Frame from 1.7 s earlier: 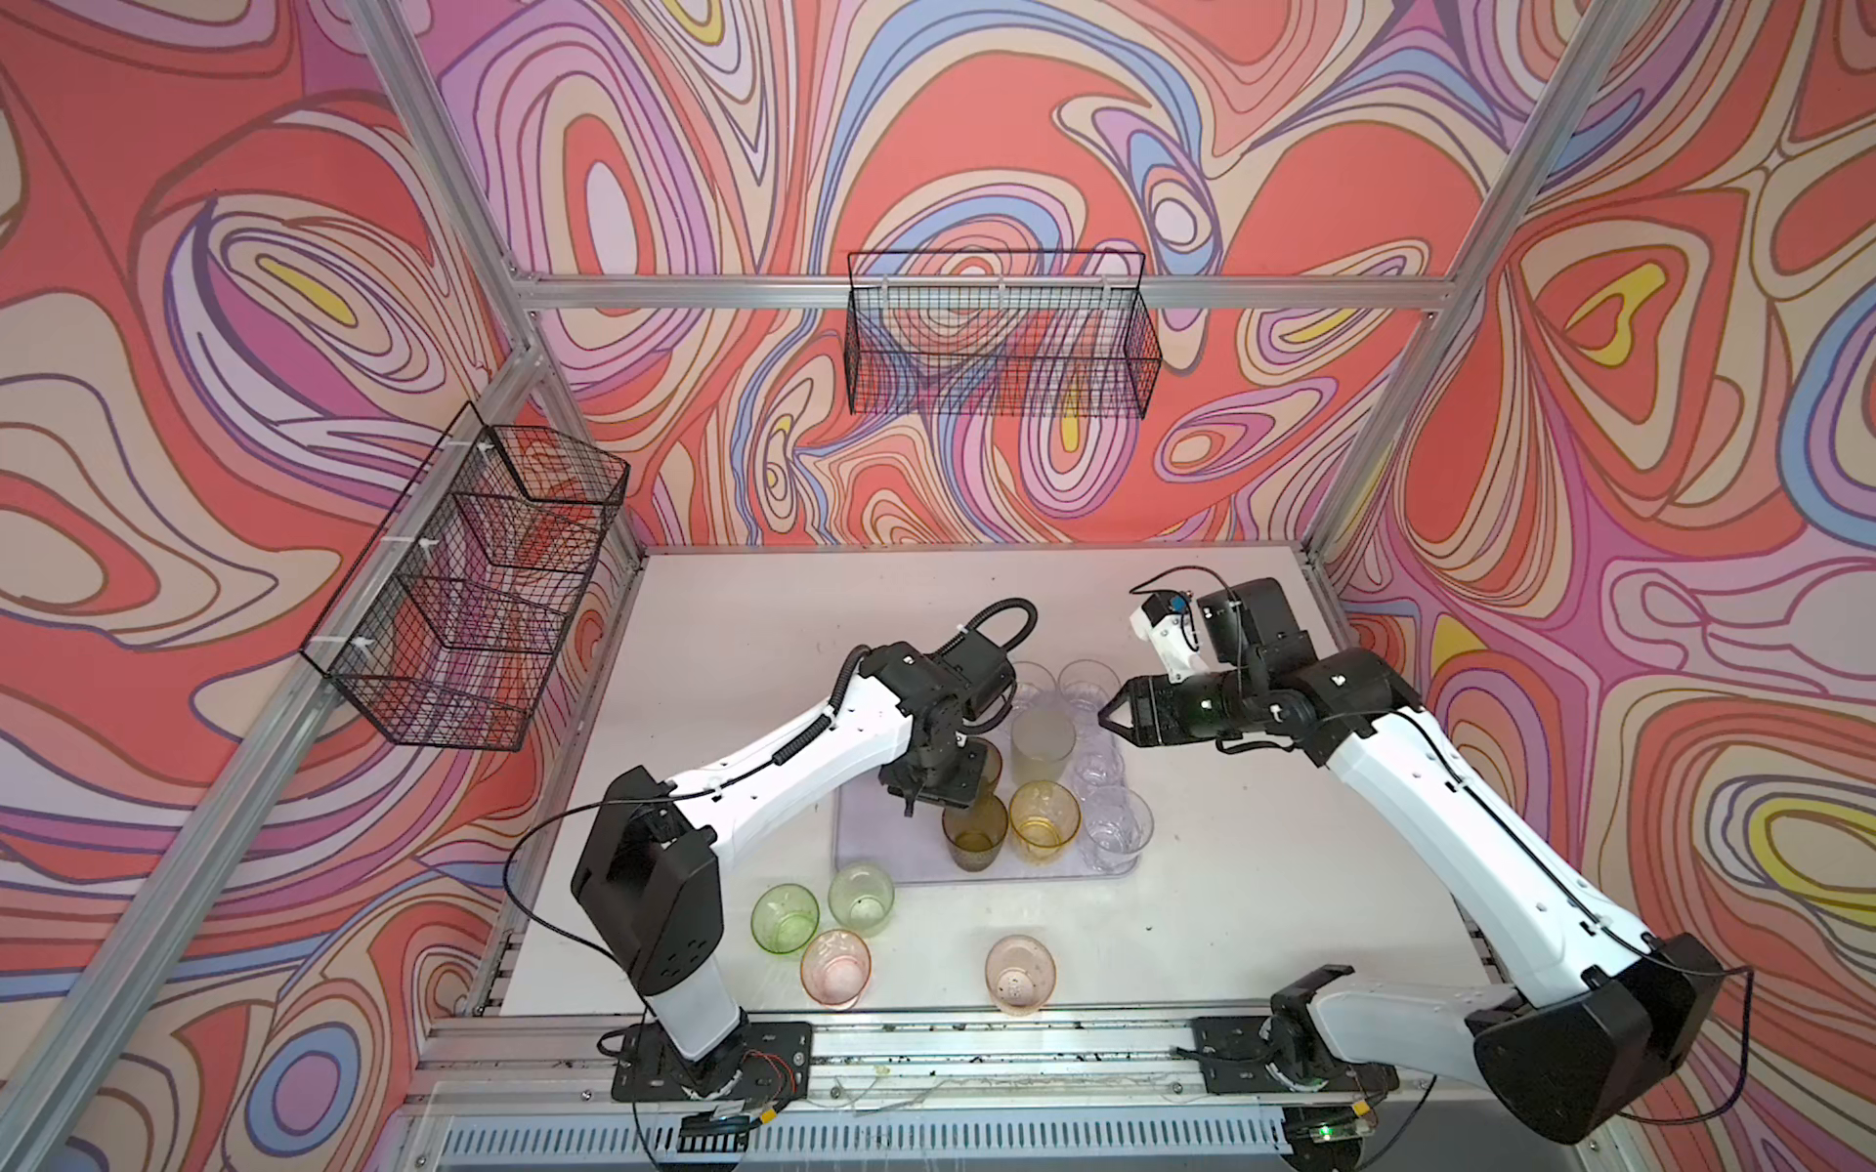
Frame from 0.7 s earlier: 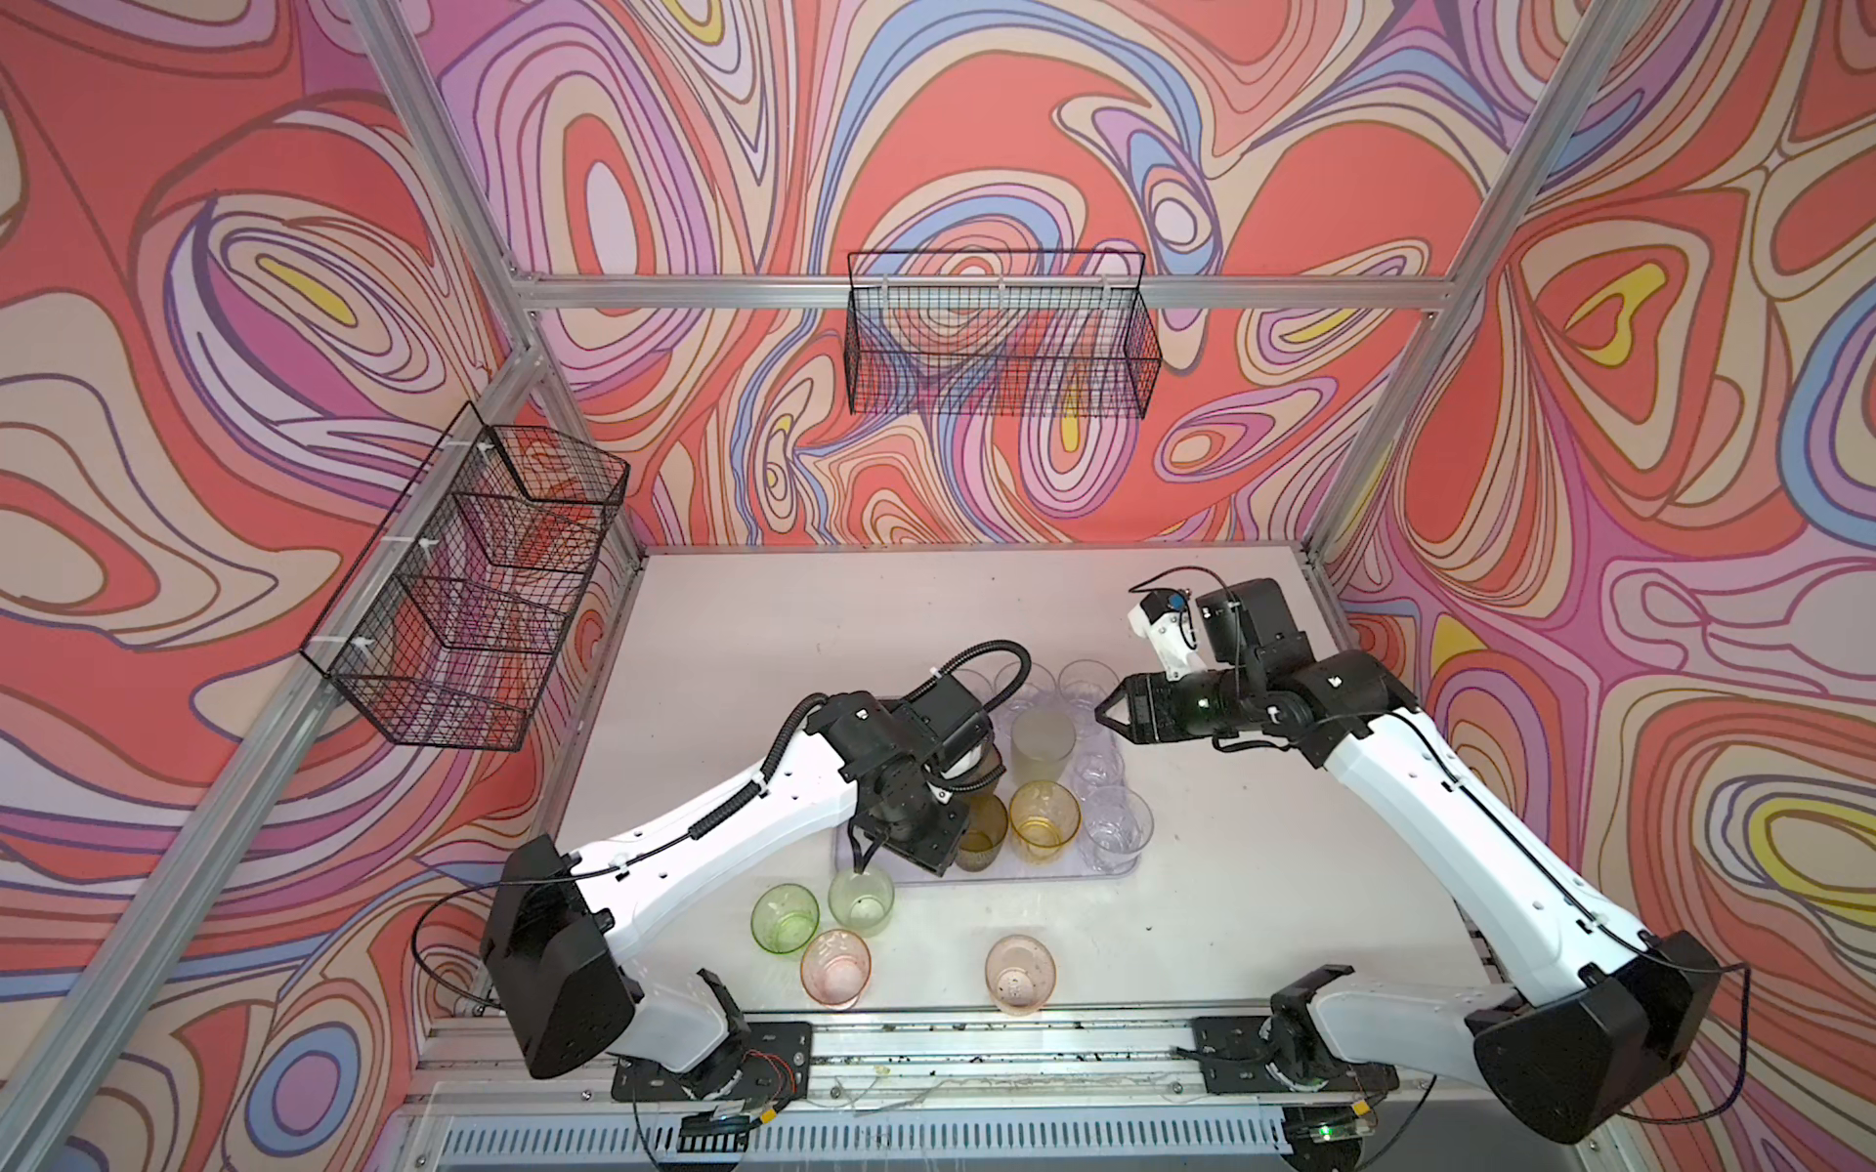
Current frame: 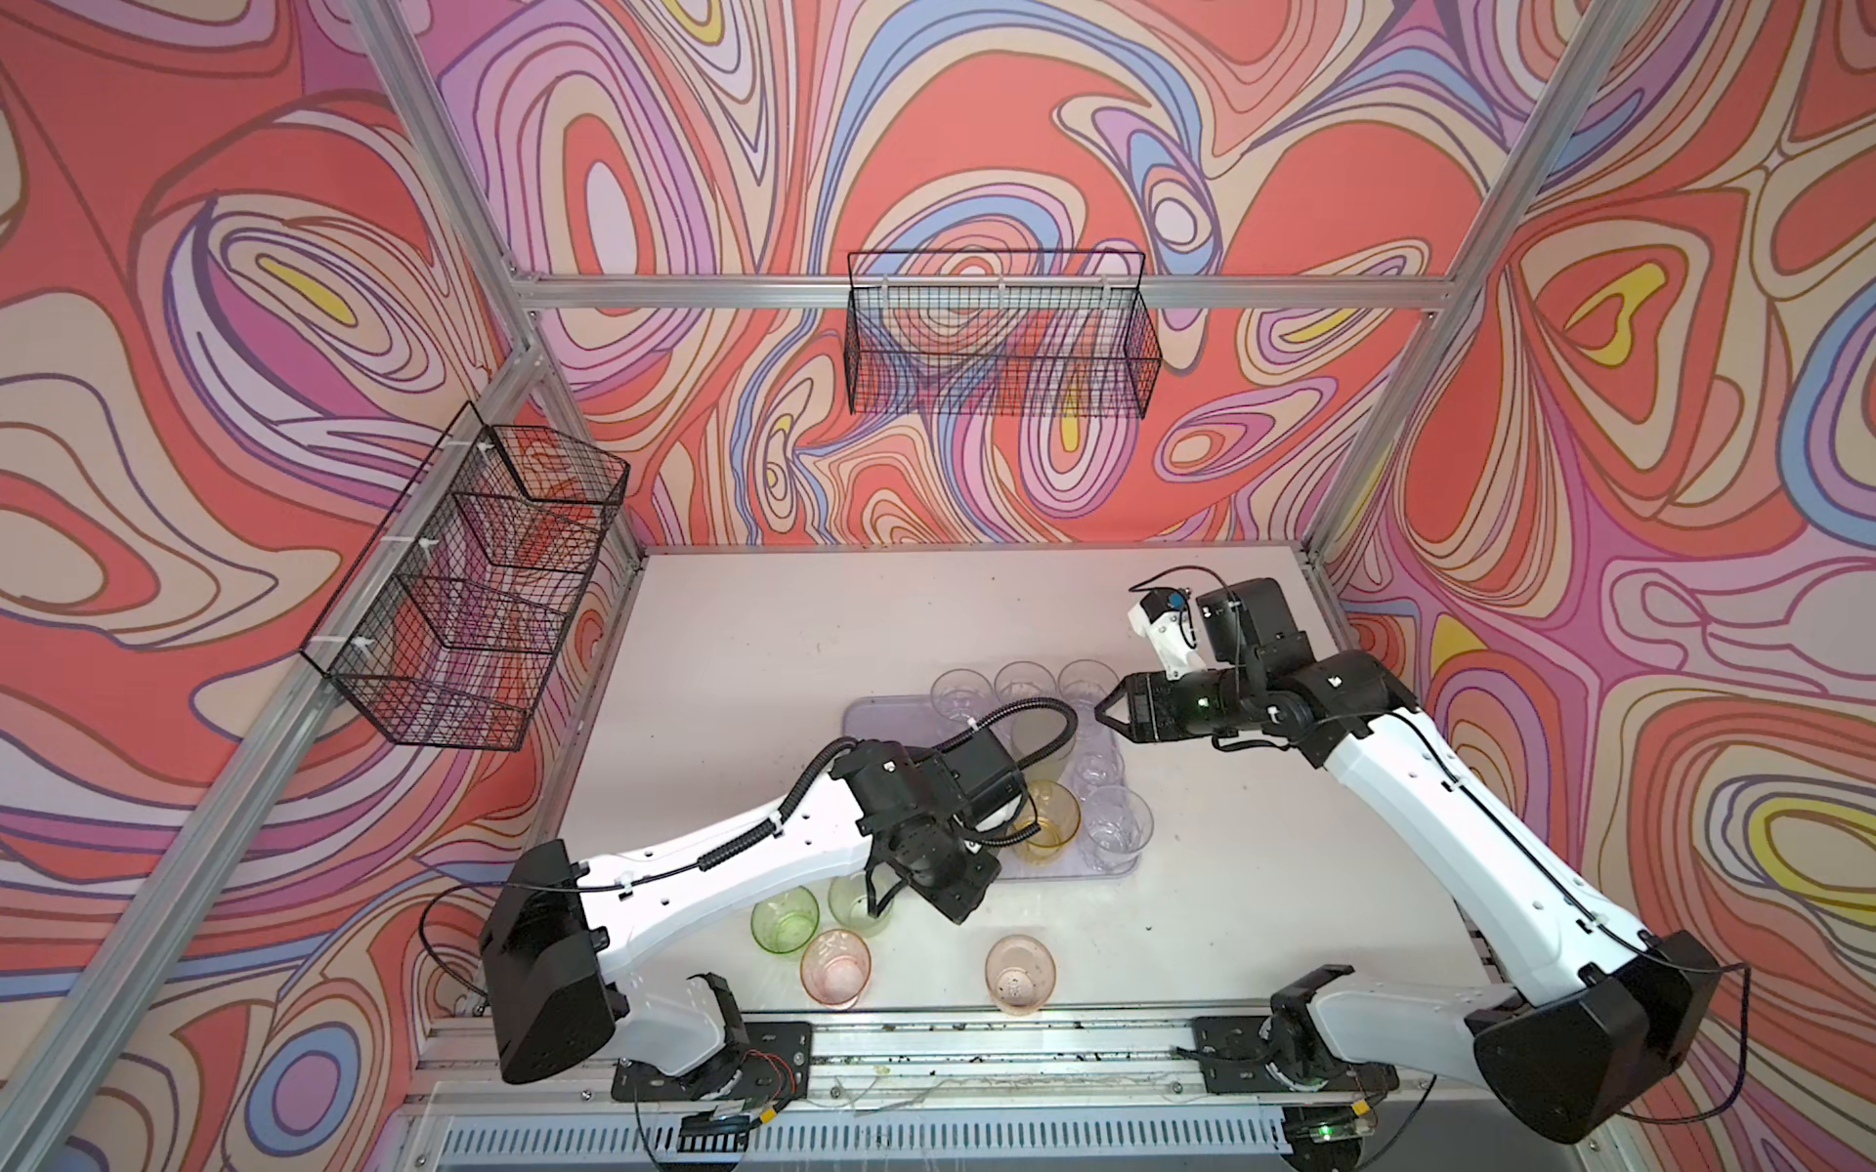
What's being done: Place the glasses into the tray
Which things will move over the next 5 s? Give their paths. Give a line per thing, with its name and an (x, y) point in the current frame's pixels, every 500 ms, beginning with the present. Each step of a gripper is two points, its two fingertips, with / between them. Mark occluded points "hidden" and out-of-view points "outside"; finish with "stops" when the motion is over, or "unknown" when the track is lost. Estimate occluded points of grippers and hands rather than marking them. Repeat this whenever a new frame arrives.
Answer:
pink glass: (1020, 973) (1020, 973) (1020, 973) (1020, 973) (1021, 970) (1022, 961) (999, 924) (941, 856) (903, 797) (879, 744) (877, 710)
robot's left gripper: (951, 882)/(978, 904) (970, 907)/(993, 929) (986, 933)/(1005, 954) (992, 939)/(1006, 954) (999, 943)/(1003, 948) (1005, 930)/(1006, 931) (977, 892)/(979, 894) (914, 834)/(916, 835) (872, 781)/(874, 782) (852, 735)/(854, 735) (856, 704)/(858, 704)

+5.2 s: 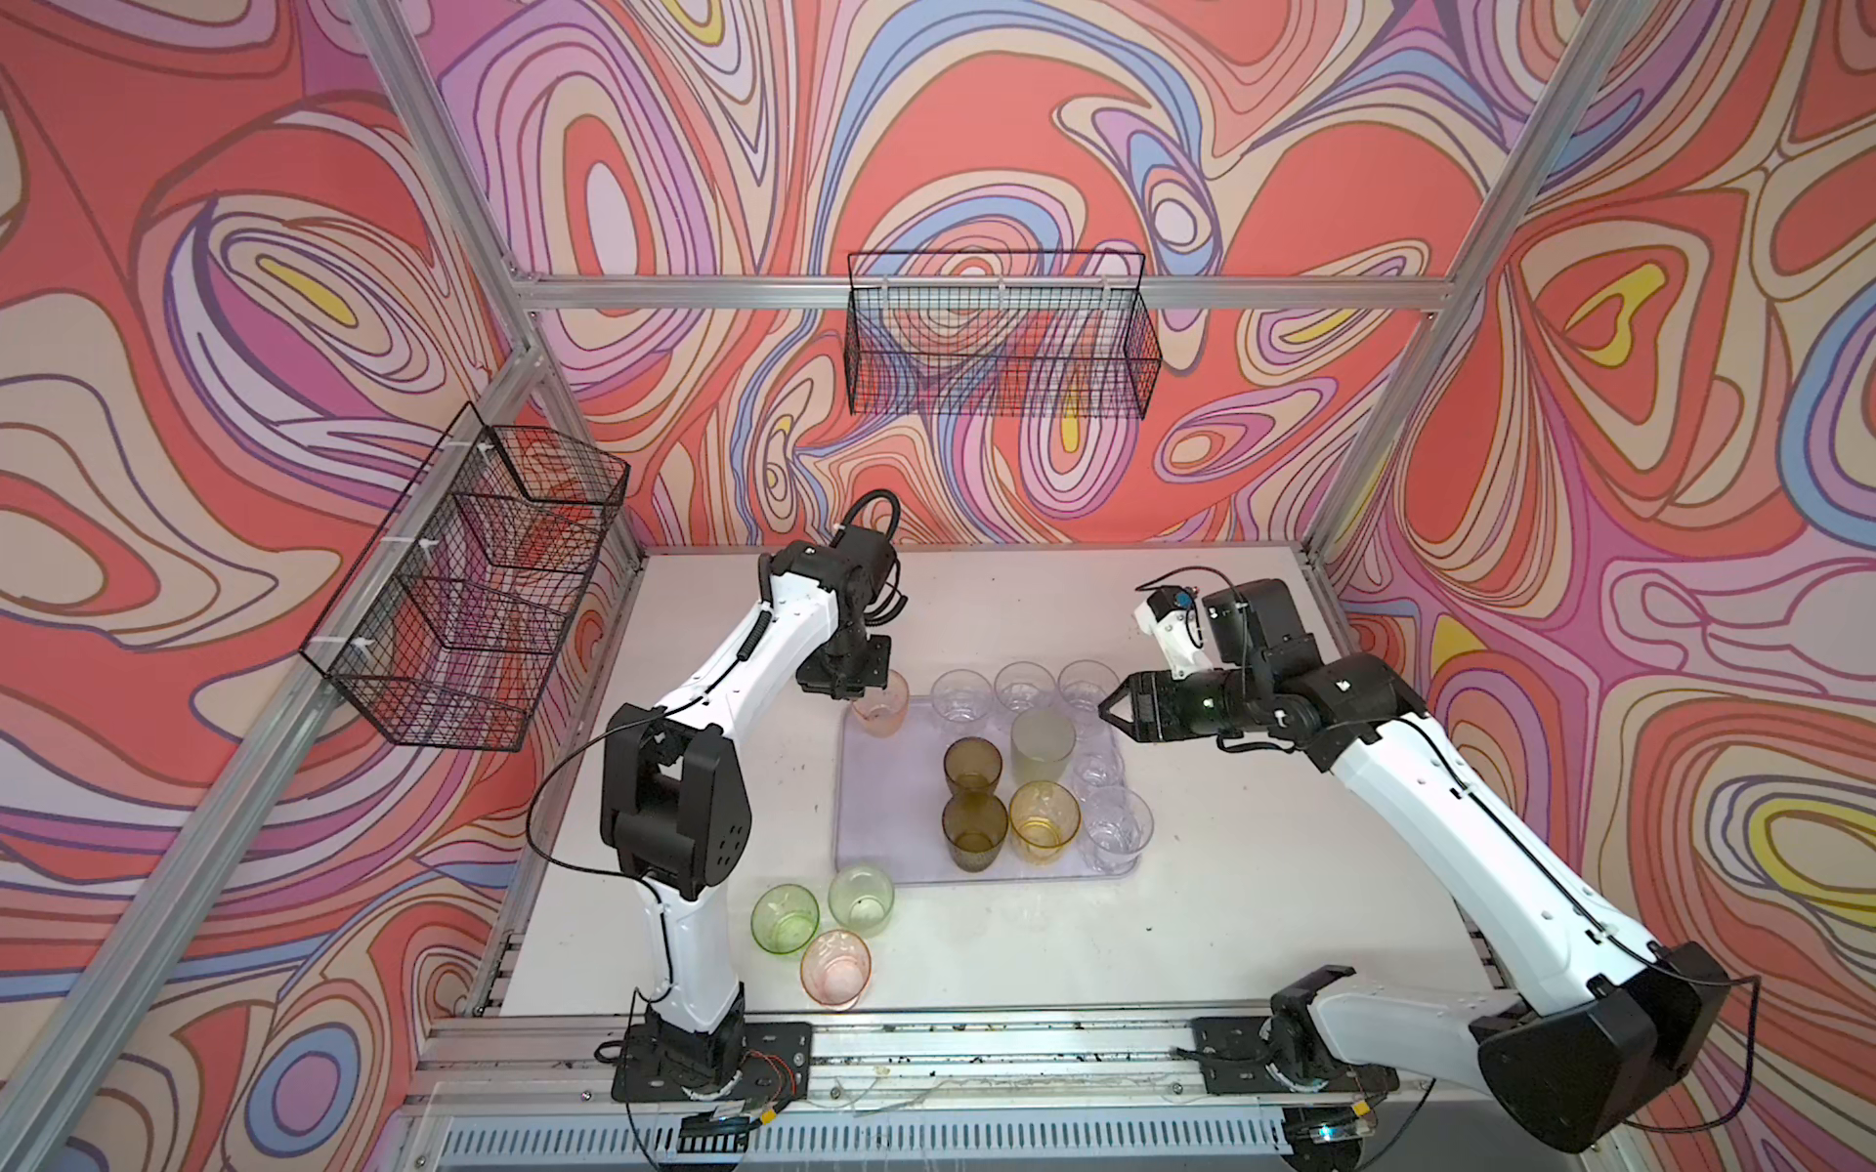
robot's left gripper: (854, 695)/(855, 696) (868, 689)/(870, 689) (874, 693)/(875, 693) (877, 693)/(879, 693) (877, 693)/(880, 693) (876, 694)/(890, 694) (866, 668)/(891, 667) (850, 671)/(878, 670) (832, 716)/(862, 717) (818, 777)/(849, 779) (814, 832)/(845, 834)

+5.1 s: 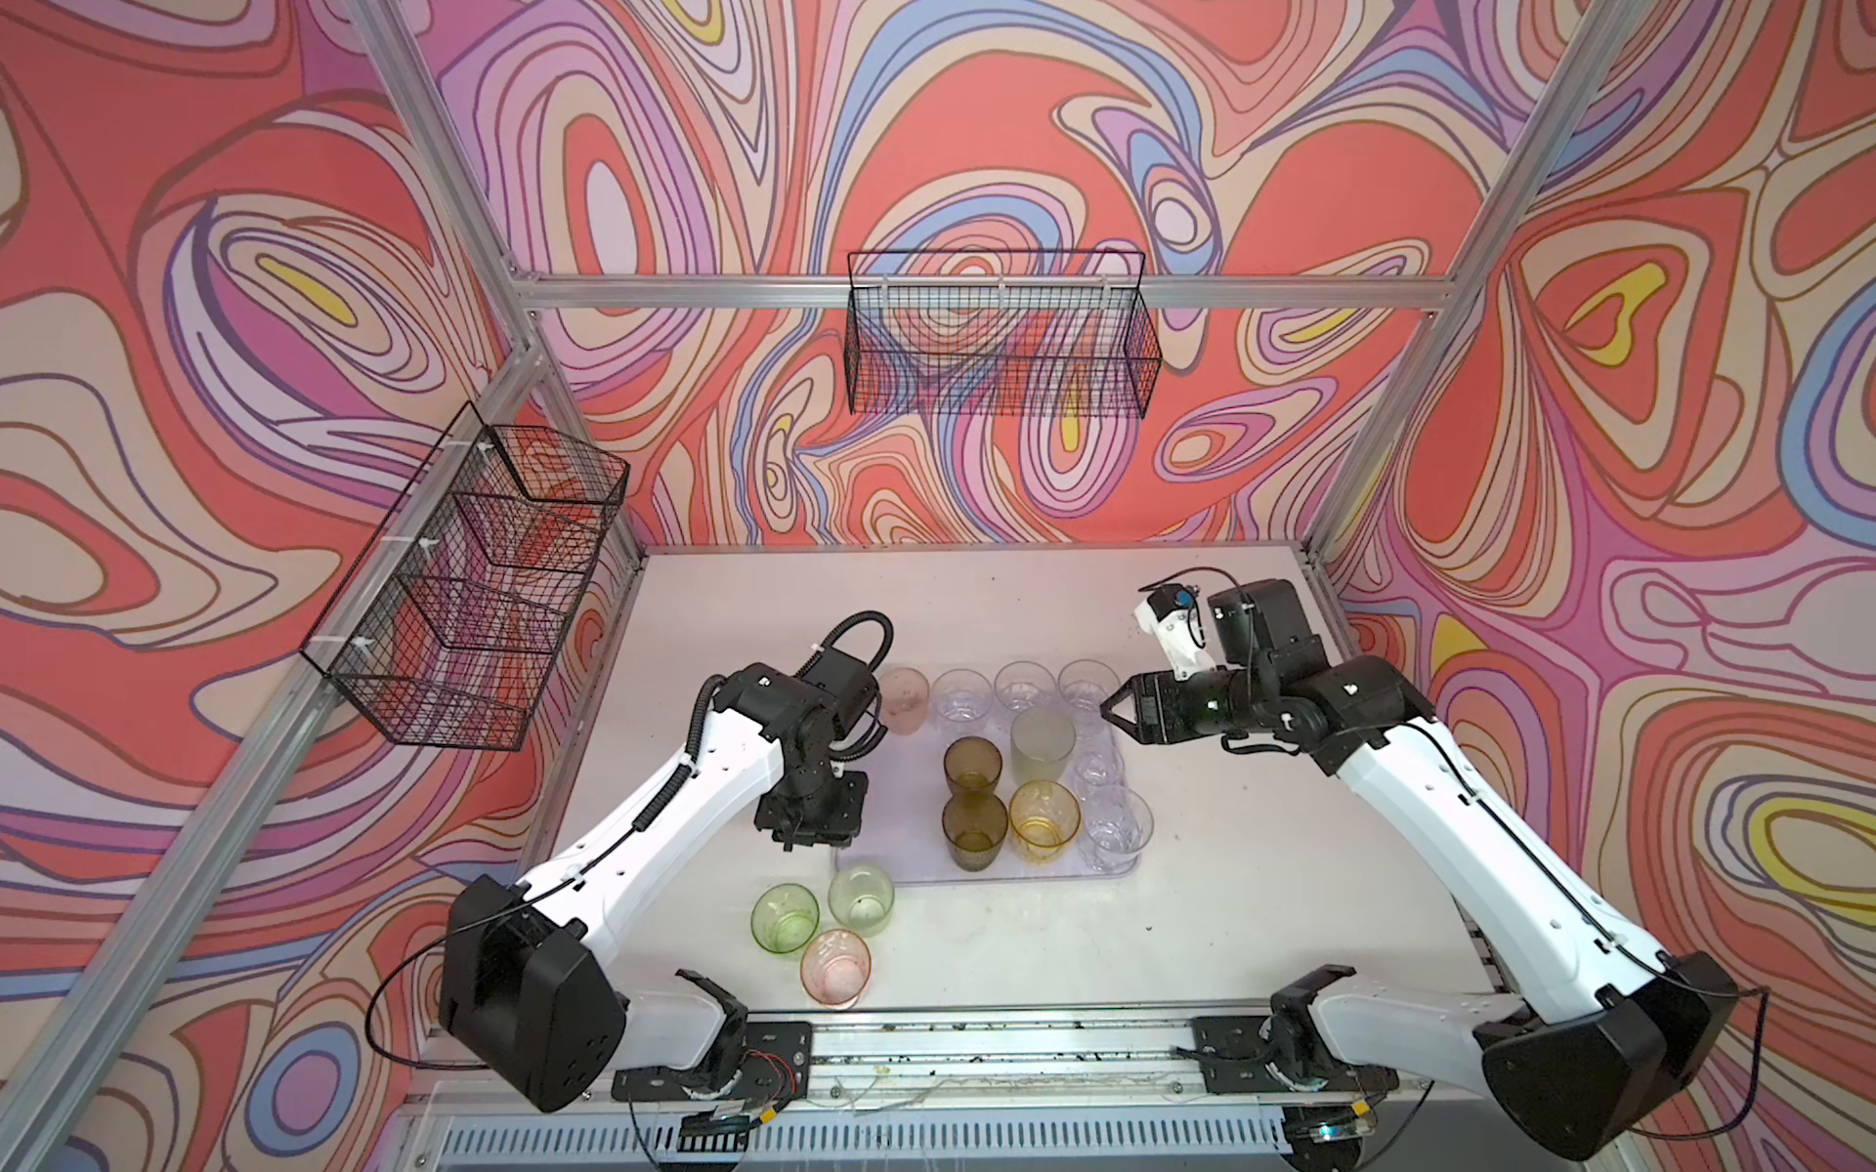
pale green glass: (862, 897) (862, 897) (862, 897) (862, 897) (864, 892) (869, 871) (871, 835) (878, 794) (896, 769) stops
robot's left gripper: (815, 842)/(845, 843) (823, 872)/(845, 872) (827, 883)/(846, 883) (830, 889)/(844, 889) (835, 889)/(839, 889) (838, 866)/(840, 866) (842, 830)/(845, 830) (851, 786)/(854, 786) (869, 763)/(871, 763) stops

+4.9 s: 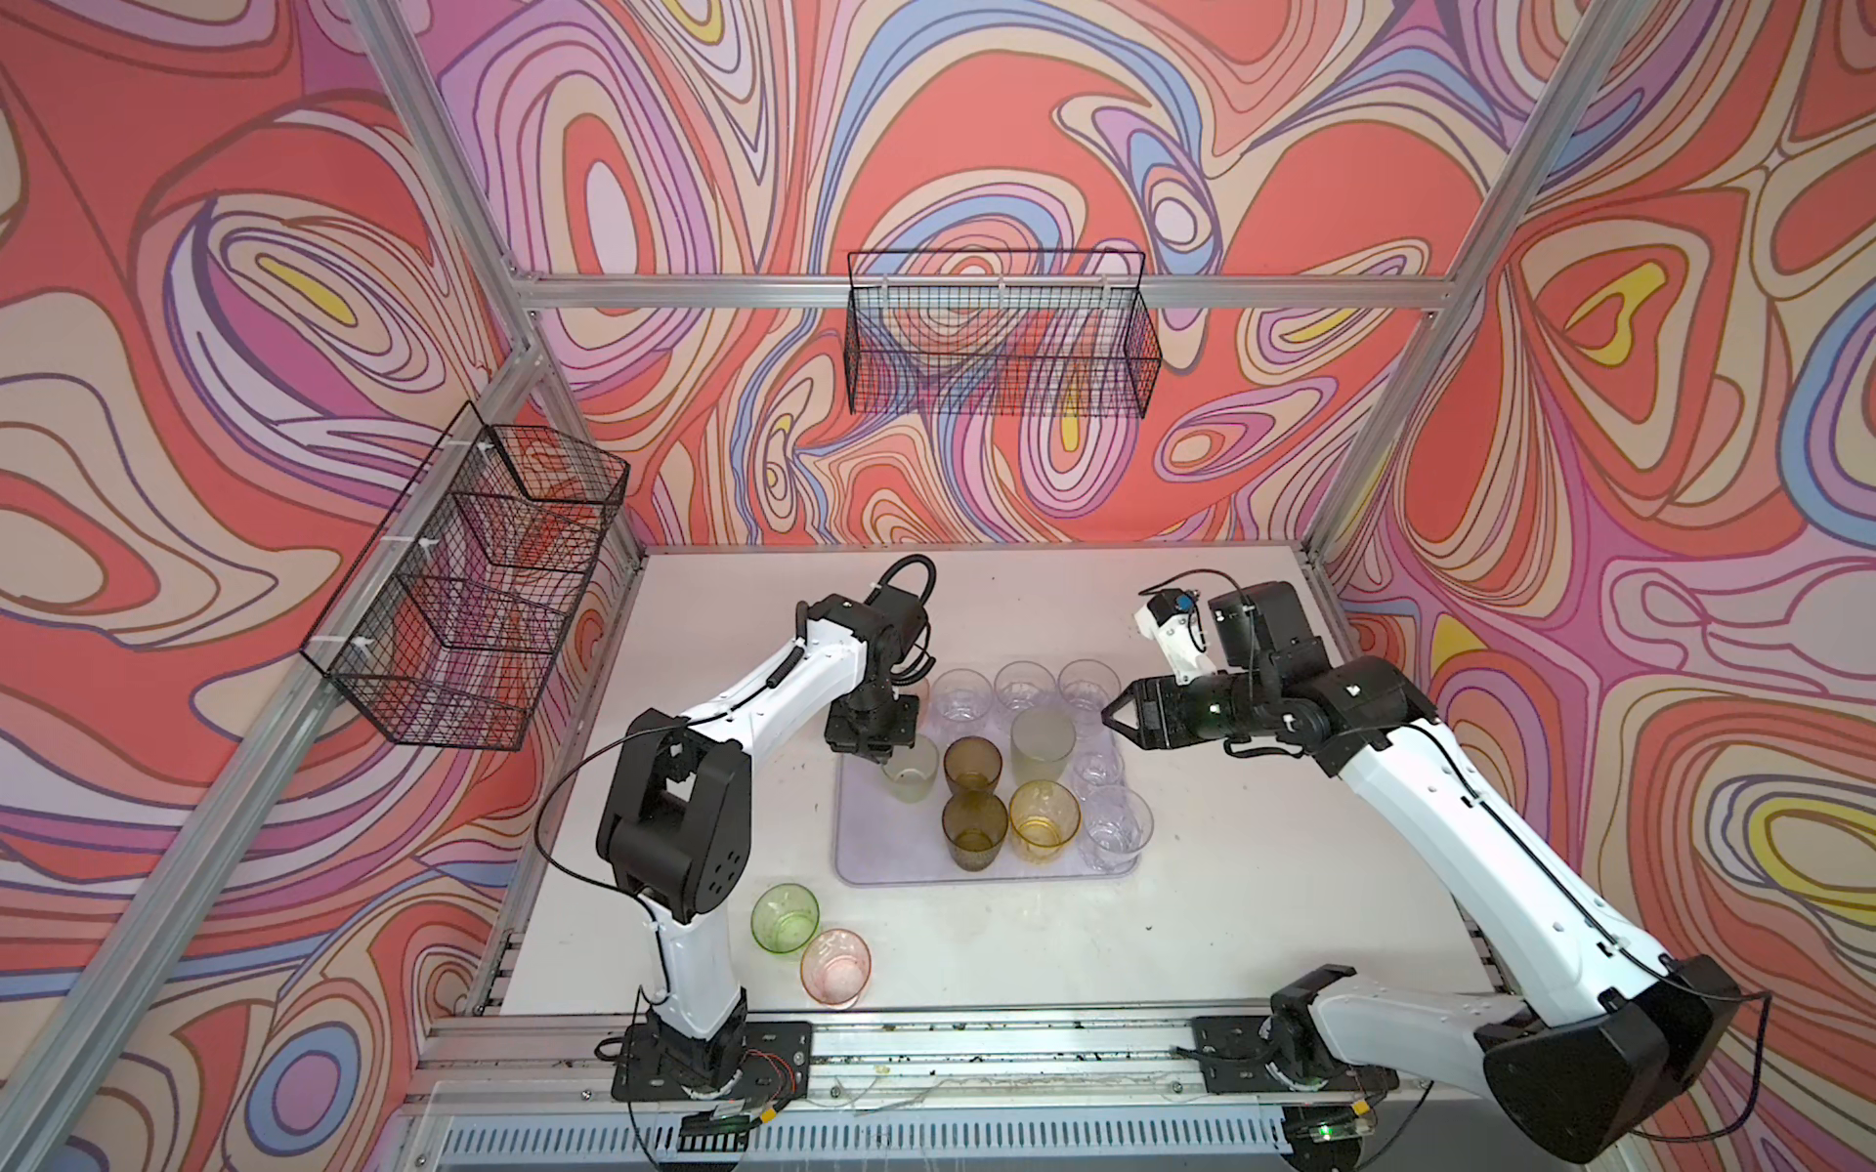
robot's left gripper: (883, 760)/(885, 760) (886, 756)/(888, 756) (884, 756)/(891, 756) (879, 750)/(897, 750) (870, 737)/(890, 738) (846, 724)/(869, 725) (795, 746)/(823, 743) (748, 836)/(776, 826) (742, 921)/(771, 904) (750, 954)/(777, 933) (754, 958)/(777, 937)

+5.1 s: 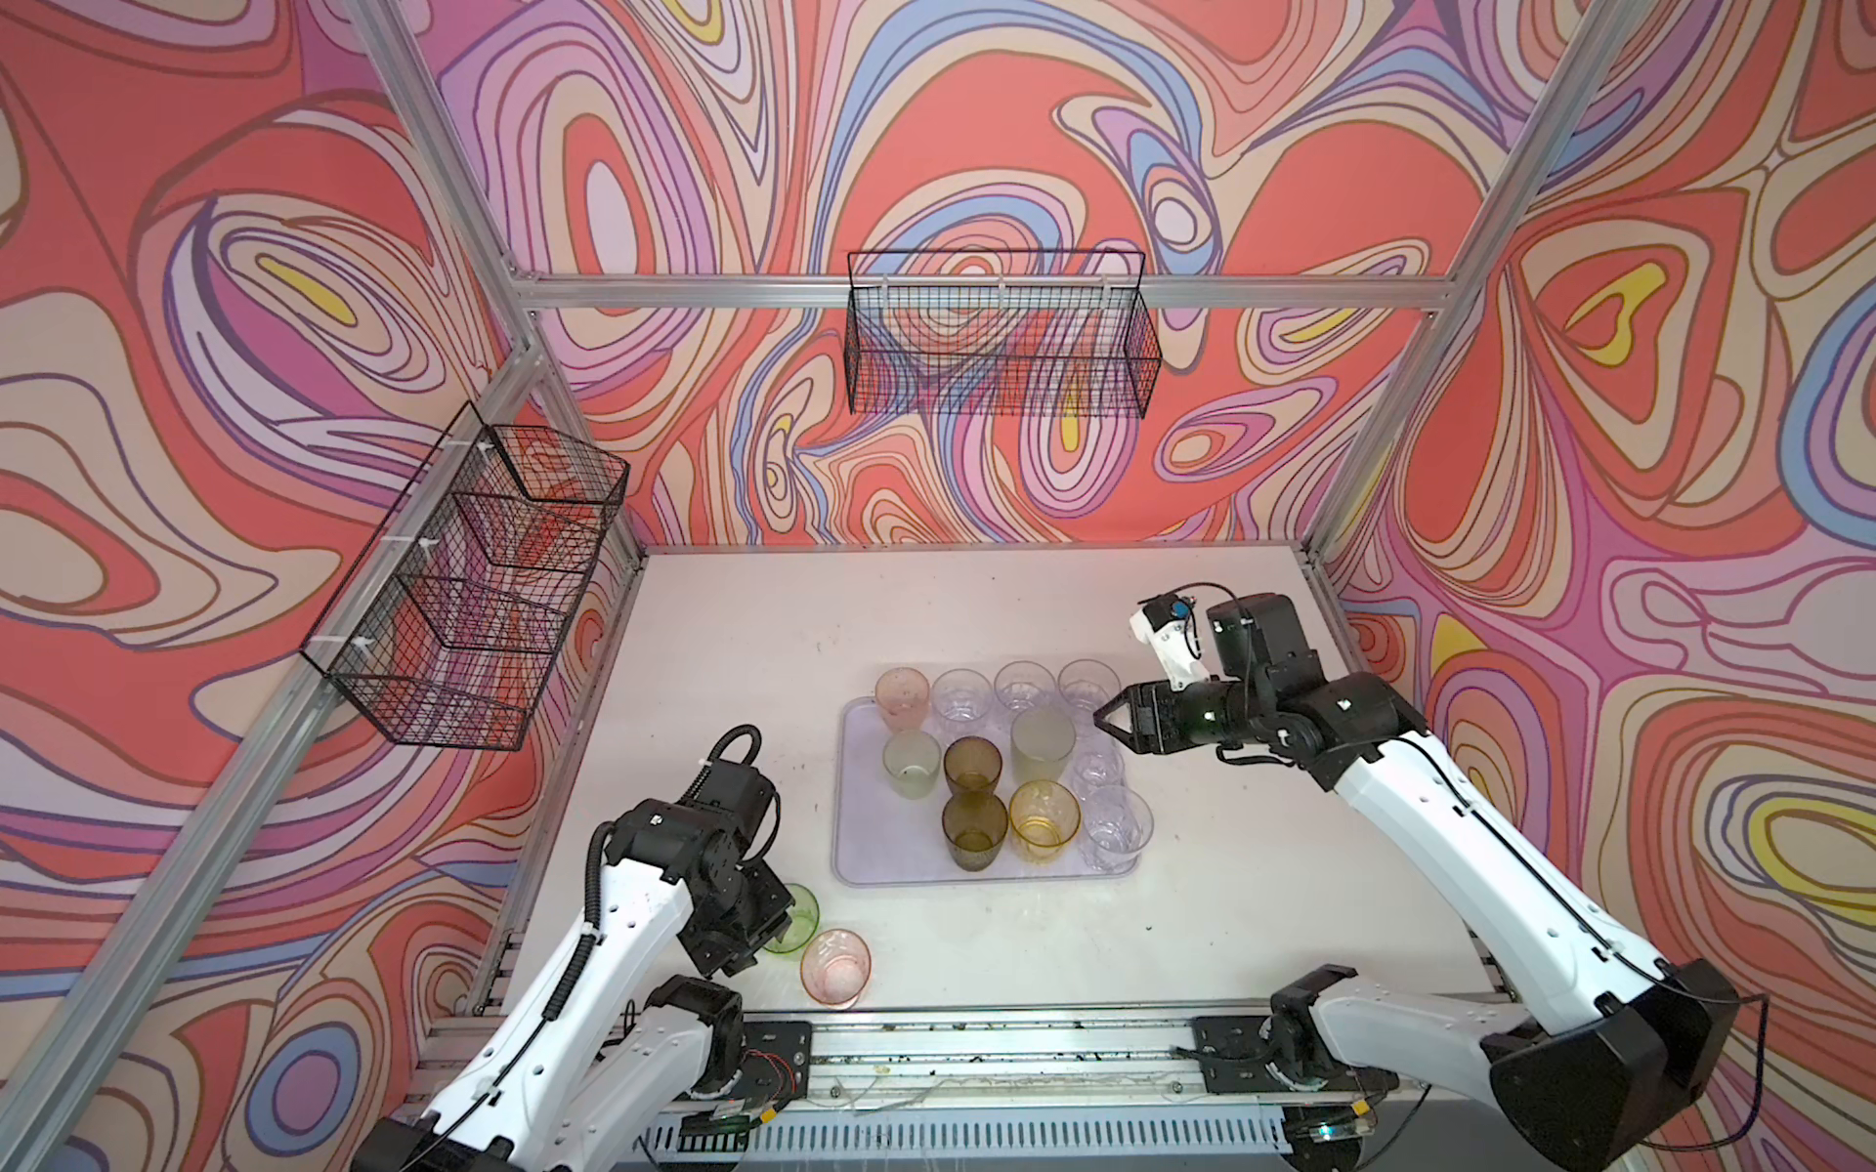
bright green glass: (786, 917) (786, 917) (783, 899) (777, 861) (801, 830) (838, 823) (871, 820) (898, 824) (905, 832) stops
robot's left gripper: (755, 959)/(777, 938) (761, 958)/(772, 947) (762, 949)/(764, 947) (749, 889)/(751, 887) (769, 854)/(771, 853) (810, 832)/(812, 831) (850, 834)/(852, 833) (870, 833)/(872, 832) (879, 839)/(881, 839) (882, 843)/(887, 842) (881, 825)/(901, 821)

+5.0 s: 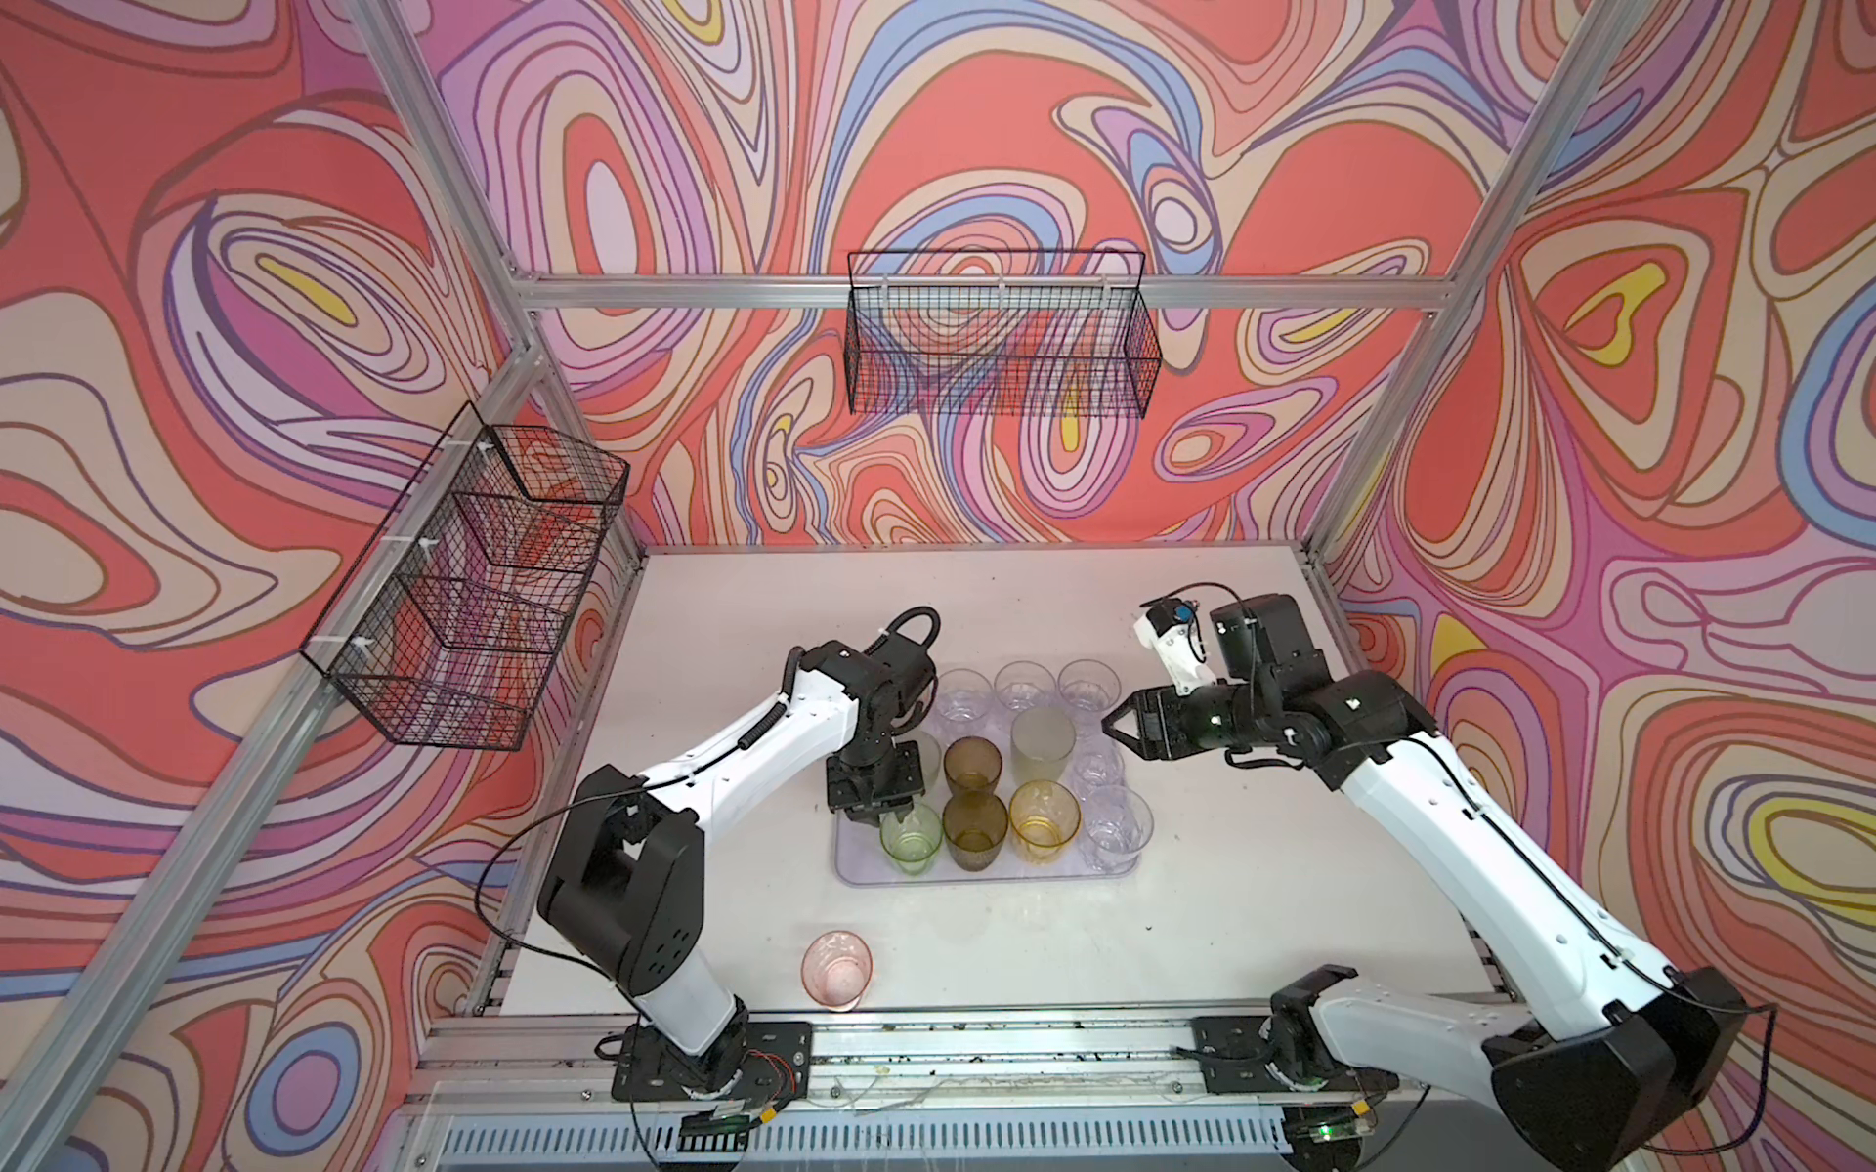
robot's left gripper: (881, 823)/(901, 819) (856, 804)/(879, 800) (804, 827)/(830, 821) (772, 872)/(807, 863) (762, 901)/(801, 888) (754, 953)/(793, 938) (773, 973)/(810, 958) (788, 984)/(817, 972) (802, 980)/(814, 975) (806, 979)/(809, 978) (809, 951)/(811, 950)

